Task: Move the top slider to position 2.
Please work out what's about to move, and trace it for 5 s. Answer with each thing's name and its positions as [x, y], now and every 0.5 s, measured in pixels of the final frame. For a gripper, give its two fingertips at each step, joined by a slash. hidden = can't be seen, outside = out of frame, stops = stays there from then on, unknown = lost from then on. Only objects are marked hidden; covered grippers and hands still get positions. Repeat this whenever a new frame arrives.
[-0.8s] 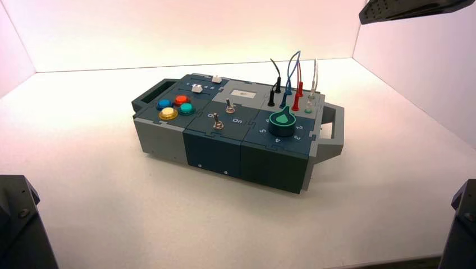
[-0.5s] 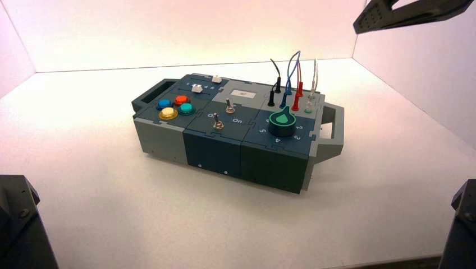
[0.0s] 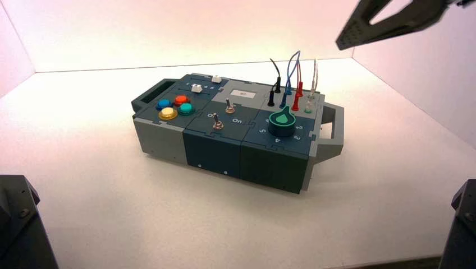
white slider knob: [216, 79] [216, 79] [216, 79] [216, 79] [216, 79] [216, 79] [215, 79] [213, 79] [209, 78] [205, 77] [203, 77]
robot's right gripper: [355, 41]/[355, 41] [287, 32]/[287, 32] [231, 49]/[231, 49] [215, 66]/[215, 66] [220, 67]/[220, 67] [216, 72]/[216, 72] [214, 74]/[214, 74] [212, 72]/[212, 72] [209, 73]/[209, 73] [204, 71]/[204, 71] [201, 70]/[201, 70]

